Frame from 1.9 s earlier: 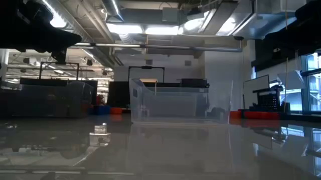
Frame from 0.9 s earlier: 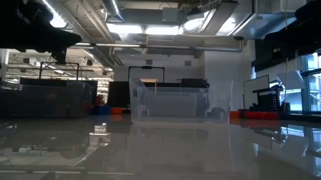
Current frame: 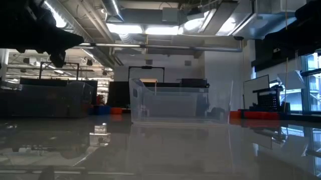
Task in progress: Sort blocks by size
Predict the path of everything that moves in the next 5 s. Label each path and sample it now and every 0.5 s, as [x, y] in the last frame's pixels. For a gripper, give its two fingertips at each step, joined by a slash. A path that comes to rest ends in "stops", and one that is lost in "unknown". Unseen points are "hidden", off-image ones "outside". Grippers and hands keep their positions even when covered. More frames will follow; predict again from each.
robot's left gripper: [82, 41]/[82, 41] [82, 41]/[82, 41] [83, 35]/[83, 35] [86, 29]/[86, 28] [90, 35]/[90, 35] [99, 40]/[99, 40] [103, 40]/[103, 40] [103, 39]/[103, 39] [104, 39]/[104, 39] [105, 43]/[105, 43] [105, 42]/[105, 42]
robot's right gripper: [268, 40]/[267, 41] [268, 40]/[267, 41] [266, 35]/[265, 36] [258, 21]/[258, 22] [253, 28]/[253, 28] [243, 30]/[244, 30] [242, 69]/[242, 69] [254, 92]/[260, 92] [253, 93]/[264, 93] [247, 104]/[258, 103] [251, 110]/[258, 109]

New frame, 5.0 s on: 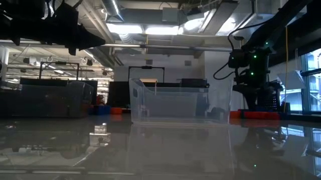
small blue block: [255, 109] [256, 104] [211, 82] hidden hidden hidden hidden hidden hidden hidden hidden
robot's right gripper: [251, 110]/[258, 109] [249, 102]/[253, 101] [204, 78]/[208, 80] [183, 85]/[186, 87] [183, 87]/[189, 90] [209, 78]/[215, 78] [218, 95]/[221, 95] [222, 110]/[222, 108] [224, 117]/[224, 114] [223, 106]/[223, 105] [196, 77]/[197, 78]

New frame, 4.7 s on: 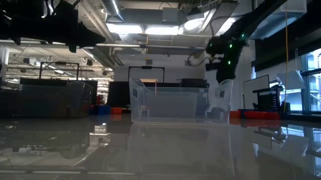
small dark block: hidden [190, 76] [181, 85] hidden hidden hidden hidden hidden hidden hidden hidden
robot's left gripper: [106, 40]/[106, 40] [105, 40]/[106, 40] [105, 40]/[106, 40] [105, 38]/[106, 37] [110, 48]/[115, 45] [114, 68]/[119, 67] [104, 86]/[111, 87] [99, 100]/[106, 102] [99, 105]/[106, 107] [100, 107]/[107, 107] [104, 107]/[111, 108]
robot's right gripper: [218, 94]/[218, 93] [186, 76]/[187, 77] [177, 88]/[179, 89] [178, 83]/[182, 85] [184, 60]/[187, 63] [185, 61]/[188, 64] stops

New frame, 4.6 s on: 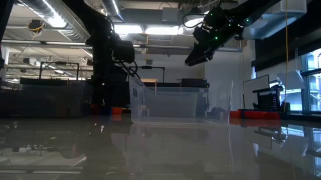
blue block: [102, 110] [105, 107] [108, 105] [119, 97] [159, 71] [166, 78] hidden hidden hidden hidden hidden
robot's left gripper: [101, 107]/[108, 107] [103, 109]/[110, 110] [106, 114]/[107, 115] [123, 94]/[123, 95] [158, 75]/[160, 75] [162, 80]/[166, 80] [149, 68]/[153, 68] [106, 72]/[110, 70] [100, 93]/[104, 93] [102, 102]/[101, 104] [99, 106]/[97, 109]

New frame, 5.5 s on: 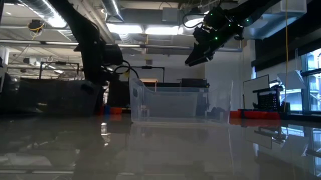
small red block: [99, 110] [99, 109] [105, 98] [126, 78] [153, 74] [166, 80] hidden hidden hidden hidden hidden
dark gray translucent bin: [49, 97] [51, 93] [52, 100] [52, 100] [52, 100] [52, 100] [52, 100] [52, 100] [48, 100] [39, 100] [37, 100]
robot's left gripper: [100, 109]/[98, 111] [99, 111]/[98, 112] [102, 101]/[101, 102] [131, 78]/[132, 77] [158, 76]/[160, 75] [166, 84]/[168, 84] [154, 76]/[157, 75] [116, 80]/[117, 80] [97, 94]/[96, 94] [80, 94]/[78, 94] [99, 89]/[100, 88]

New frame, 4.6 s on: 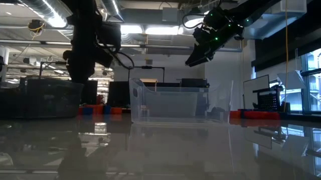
small blue block: [88, 111] [88, 111] [88, 111] [88, 111] [88, 111] [88, 111] [99, 101] [110, 90] [138, 73] [159, 77] hidden
robot's left gripper: [83, 93]/[81, 93] [99, 89]/[100, 89] [94, 100]/[92, 100] [98, 99]/[88, 101] [96, 102]/[86, 103] [92, 110]/[82, 111] [92, 110]/[86, 111] [106, 97]/[102, 99] [143, 69]/[143, 70] [161, 78]/[163, 78] [164, 81]/[167, 81]
robot's right gripper: [186, 63]/[190, 66] [187, 64]/[190, 66] [187, 64]/[190, 66] [186, 69]/[189, 71] [185, 69]/[189, 71] [185, 69]/[188, 71] [185, 68]/[188, 71] [187, 61]/[190, 64] [190, 56]/[193, 58] [191, 57]/[195, 59] [195, 61]/[200, 62]

